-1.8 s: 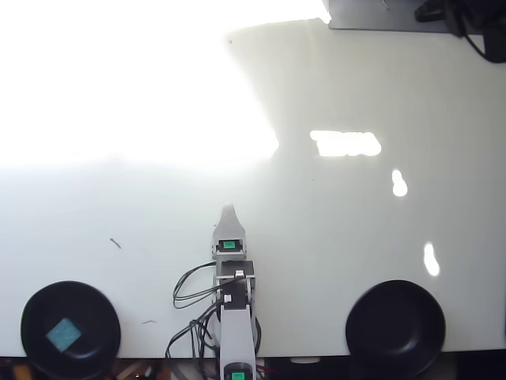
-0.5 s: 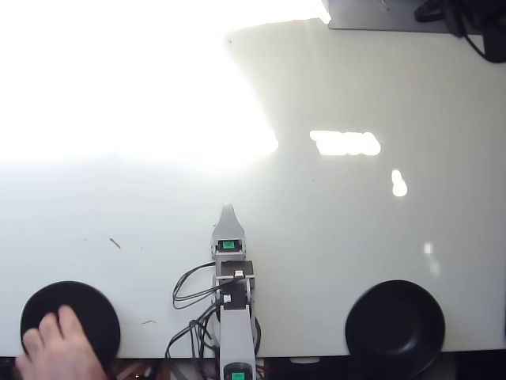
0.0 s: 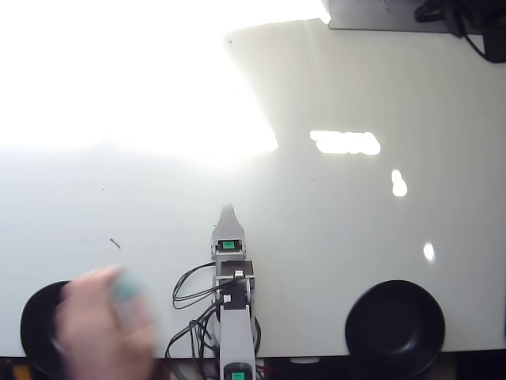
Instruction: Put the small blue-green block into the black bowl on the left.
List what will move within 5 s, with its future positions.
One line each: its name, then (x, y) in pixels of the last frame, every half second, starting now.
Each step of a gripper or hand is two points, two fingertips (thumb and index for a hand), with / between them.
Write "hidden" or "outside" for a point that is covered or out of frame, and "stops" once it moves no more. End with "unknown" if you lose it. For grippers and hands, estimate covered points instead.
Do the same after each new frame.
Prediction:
small blue-green block: (126, 287) hidden (325, 199) (325, 199) (325, 199) (325, 199) (325, 199) (325, 199) (325, 199) (325, 199) (317, 196)
human hand: (137, 296)/(120, 270) (310, 199)/(318, 176) outside outside outside outside outside outside outside outside outside
gripper: (229, 199)/(227, 227) (229, 199)/(227, 227) (229, 199)/(227, 227) (217, 199)/(219, 227) (216, 199)/(219, 226) (209, 186)/(221, 210) (219, 173)/(242, 193) (258, 171)/(283, 195) (289, 162)/(315, 188) (311, 172)/(334, 202) (322, 167)/(344, 197)

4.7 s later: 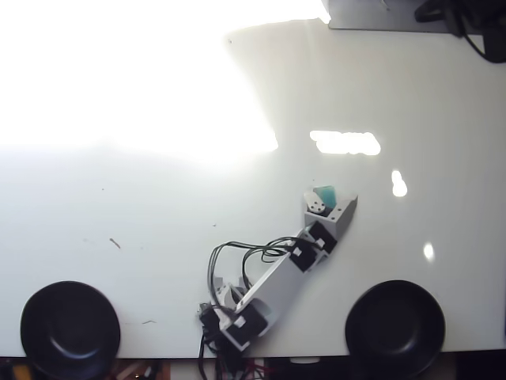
small blue-green block: (325, 199) (312, 194) (298, 188) (262, 181) (196, 191) (138, 217) (98, 272) (78, 315) (70, 324) (81, 325) (80, 331)
gripper: (323, 166)/(346, 196) (323, 171)/(342, 197) (313, 180)/(322, 193) (254, 160)/(266, 168) (172, 174)/(187, 176) (117, 214)/(131, 209) (77, 278)/(88, 266) (57, 329)/(63, 315) (47, 340)/(52, 325) (45, 356)/(59, 323) (52, 288)/(78, 266)

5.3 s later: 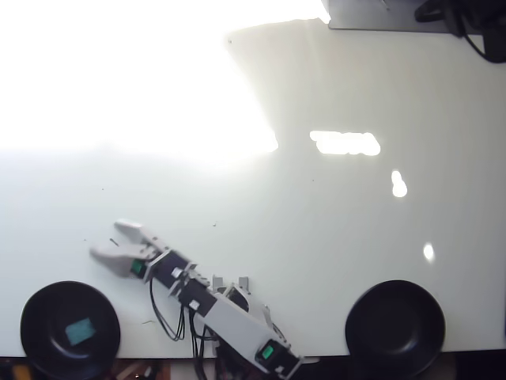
gripper: (83, 235)/(109, 227) (167, 178)/(181, 191) (234, 185)/(232, 206) (239, 189)/(235, 210) (229, 193)/(228, 218) stops

